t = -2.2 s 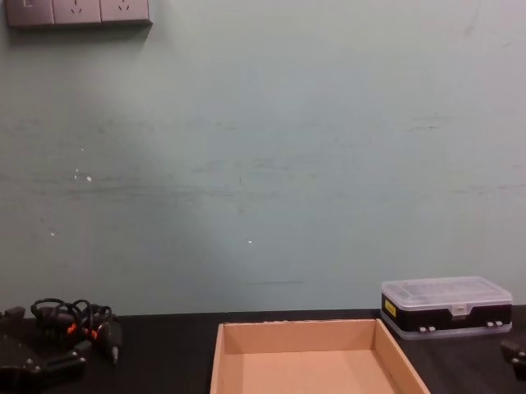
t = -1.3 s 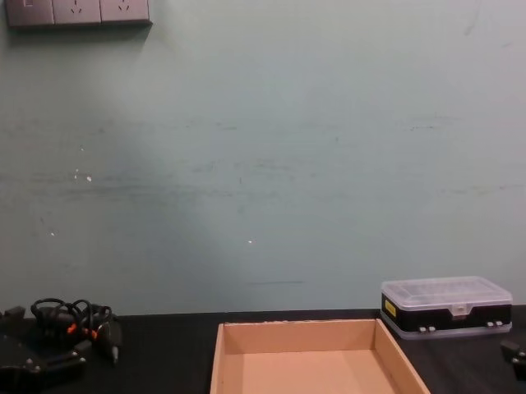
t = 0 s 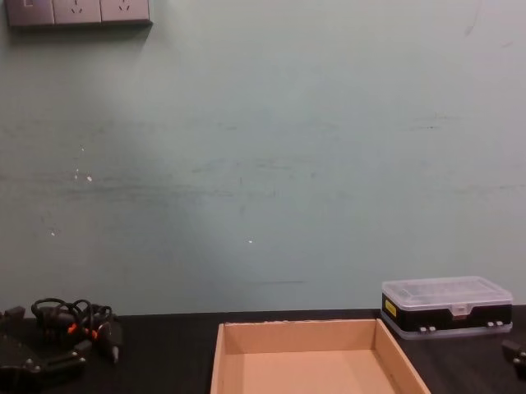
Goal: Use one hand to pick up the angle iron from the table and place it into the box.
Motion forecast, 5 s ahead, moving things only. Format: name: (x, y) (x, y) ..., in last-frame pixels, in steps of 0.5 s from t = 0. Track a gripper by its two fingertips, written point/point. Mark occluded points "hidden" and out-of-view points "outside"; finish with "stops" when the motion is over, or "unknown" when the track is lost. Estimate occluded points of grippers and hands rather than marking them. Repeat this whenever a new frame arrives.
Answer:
robot's right gripper: (509, 351)/outside (524, 334)/outside outside outside outside outside outside outside outside outside outside

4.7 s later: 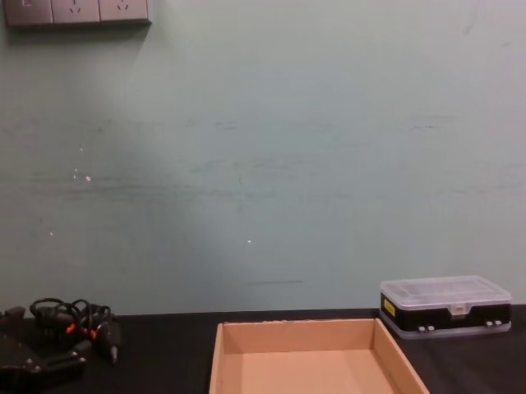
silver angle bracket: hidden hidden (390, 337) (352, 337) (344, 357) (344, 379) (344, 384) stops
robot's right gripper: outside outside (395, 331)/(404, 304) (348, 334)/(368, 316) (336, 354)/(357, 337) (342, 369)/(364, 350) (331, 353)/(372, 319) (360, 319)/(407, 287) (395, 322)/(444, 286) outside/(460, 356) outside

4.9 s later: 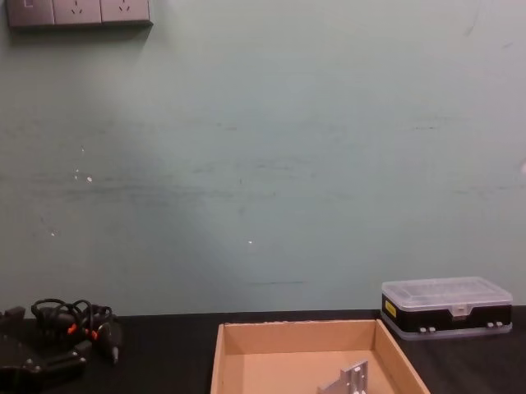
silver angle bracket: hidden hidden hidden hidden hidden hidden hidden hidden (370, 314) (313, 338) (289, 362)
robot's right gripper: outside outside outside outside outside outside outside outside (387, 294)/(392, 291) (317, 315)/(321, 312) (293, 347)/(298, 343)

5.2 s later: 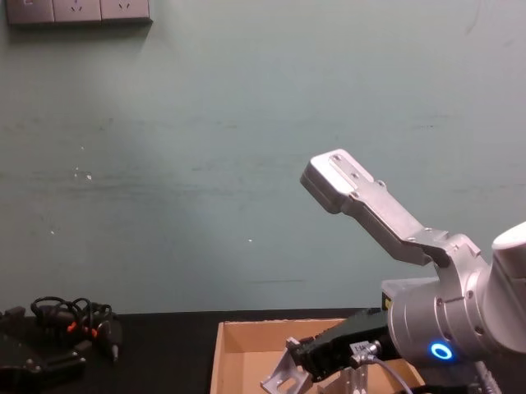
silver angle bracket: (288, 371) (299, 387) stops
robot's right gripper: (295, 354)/(300, 351) (292, 361)/(302, 354) (283, 349)/(318, 325) (308, 336)/(355, 295) (340, 387)/(360, 315) outside outside outside outside outside outside

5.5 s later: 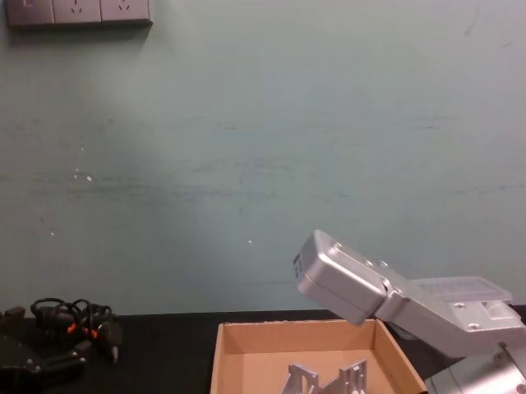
silver angle bracket: hidden hidden (311, 392) (359, 306) (335, 302) (323, 315) (324, 331) (322, 351) (321, 363) stops
robot's right gripper: outside outside outside/(295, 366) (333, 299)/(353, 280) (311, 293)/(333, 280) (296, 307)/(318, 295) (297, 324)/(319, 311) (292, 338)/(320, 321) (282, 328)/(330, 300) (307, 301)/(357, 271) (371, 280)/(422, 231)

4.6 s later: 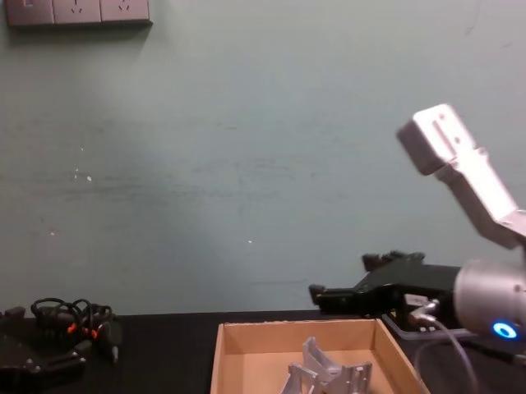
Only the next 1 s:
robot's right gripper: (316, 295)/(366, 262) (383, 281)/(435, 232) (423, 310)/(478, 262)

